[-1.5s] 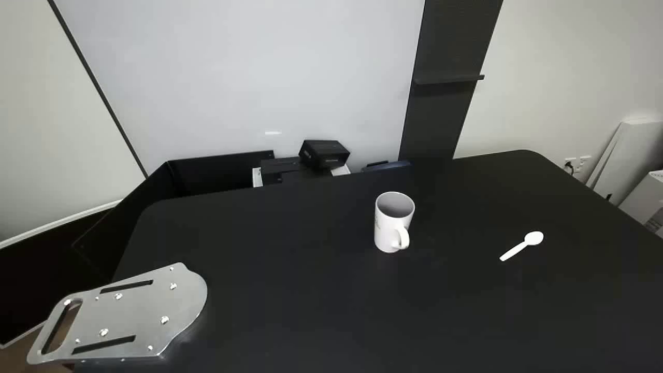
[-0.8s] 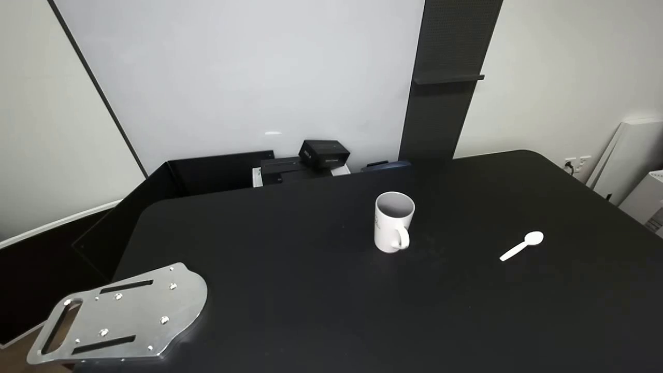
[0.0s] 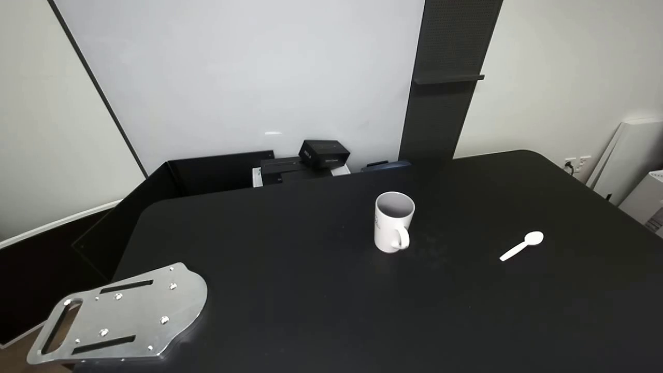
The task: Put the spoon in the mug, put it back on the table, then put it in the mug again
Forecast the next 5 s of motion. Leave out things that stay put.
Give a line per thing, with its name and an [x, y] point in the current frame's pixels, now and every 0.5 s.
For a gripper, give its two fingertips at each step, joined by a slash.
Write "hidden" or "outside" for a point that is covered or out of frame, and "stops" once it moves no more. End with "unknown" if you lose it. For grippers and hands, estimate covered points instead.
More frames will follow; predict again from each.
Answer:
gripper: outside outside outside/[633, 126] [595, 104]/[552, 128] [576, 125]/[529, 140] [573, 142]/[520, 145] [567, 148]/[513, 141] [552, 156]/[502, 142] [551, 155]/[501, 141] [551, 156]/[502, 141] [556, 170]/[510, 153]

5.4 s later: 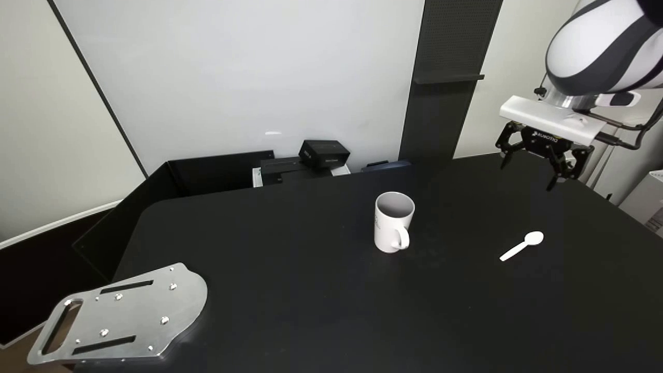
white plastic spoon: [523, 246] [523, 246] [523, 246] [523, 246] [523, 246] [523, 246] [523, 246] [523, 246] [521, 244] [518, 240] [510, 229]
gripper: [548, 186]/[506, 167] [538, 206]/[499, 186] [533, 226]/[495, 205] [538, 241]/[499, 219] [541, 252]/[502, 230] [542, 252]/[502, 230] [541, 257]/[502, 234] [539, 261]/[502, 239] [525, 259]/[507, 249] [517, 254]/[511, 251] [508, 236]/[503, 232]

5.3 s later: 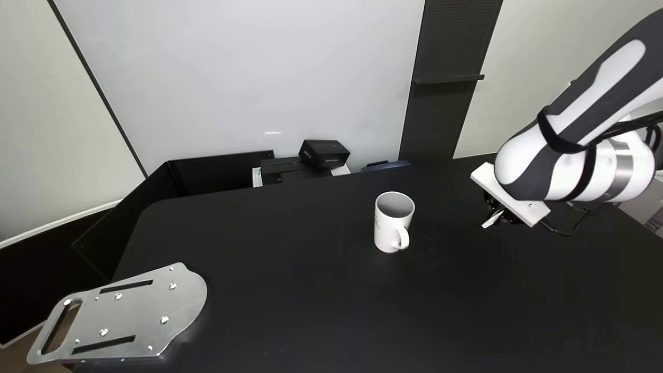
white plastic spoon: [501, 213] [477, 195] [456, 169] [434, 170] [416, 189] [404, 192] [402, 191] [403, 191] [398, 192] [396, 200] [395, 210]
gripper: [497, 222]/[493, 218] [472, 201]/[469, 196] [447, 169]/[445, 163] [430, 167]/[427, 162] [412, 186]/[410, 180] [398, 190]/[395, 185] [397, 189]/[395, 183] [400, 189]/[397, 183] [394, 190]/[392, 184] [393, 200]/[390, 194] [393, 212]/[390, 204]

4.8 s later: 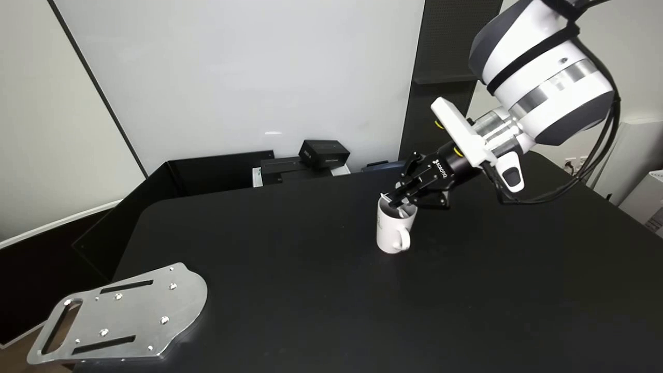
gripper: [392, 207]/[390, 201] [397, 218]/[389, 199] [412, 223]/[394, 189] [421, 230]/[396, 198] [424, 227]/[395, 199] [424, 211]/[393, 186] [418, 192]/[387, 169] [415, 186]/[383, 166] [408, 184]/[377, 167] [404, 189]/[373, 174] [405, 194]/[375, 181]

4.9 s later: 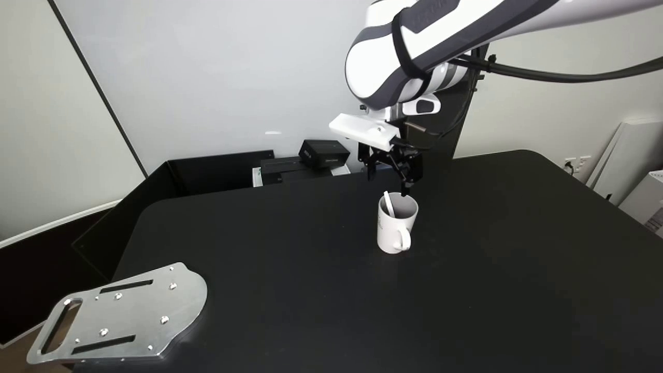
white plastic spoon: [394, 217] [394, 217] [394, 217] [394, 217] [393, 217] [392, 217] [391, 215] [387, 209] [384, 195] [383, 177] [381, 159]
gripper: [404, 194]/[373, 180] [407, 195]/[377, 183] [407, 197]/[377, 185] [404, 198]/[375, 186] [400, 199]/[377, 189] [391, 195]/[382, 192] [387, 192]/[386, 191] [384, 182]/[383, 181] [380, 172]/[380, 171] [377, 149]/[376, 149] [381, 130]/[380, 130]

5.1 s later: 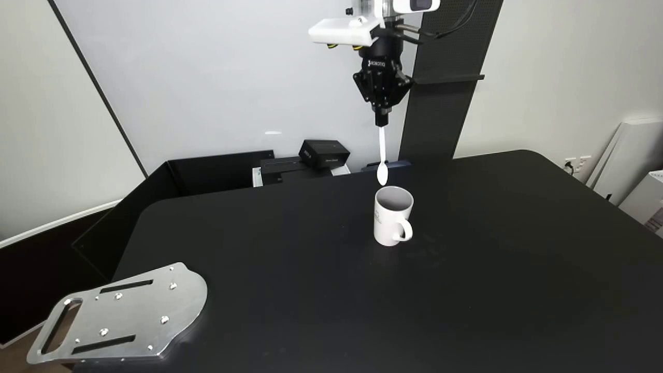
white plastic spoon: [382, 154] [412, 160] [444, 180] [472, 209] [495, 239] [510, 266] [507, 278] [498, 276] stops
gripper: [382, 125]/[381, 125] [412, 128]/[411, 128] [442, 147]/[441, 147] [469, 176]/[468, 176] [495, 205]/[494, 205] [504, 233]/[503, 232] [501, 244]/[495, 243] [487, 226]/[464, 220] [487, 203]/[451, 194] [517, 208]/[476, 205] [535, 217]/[496, 218]

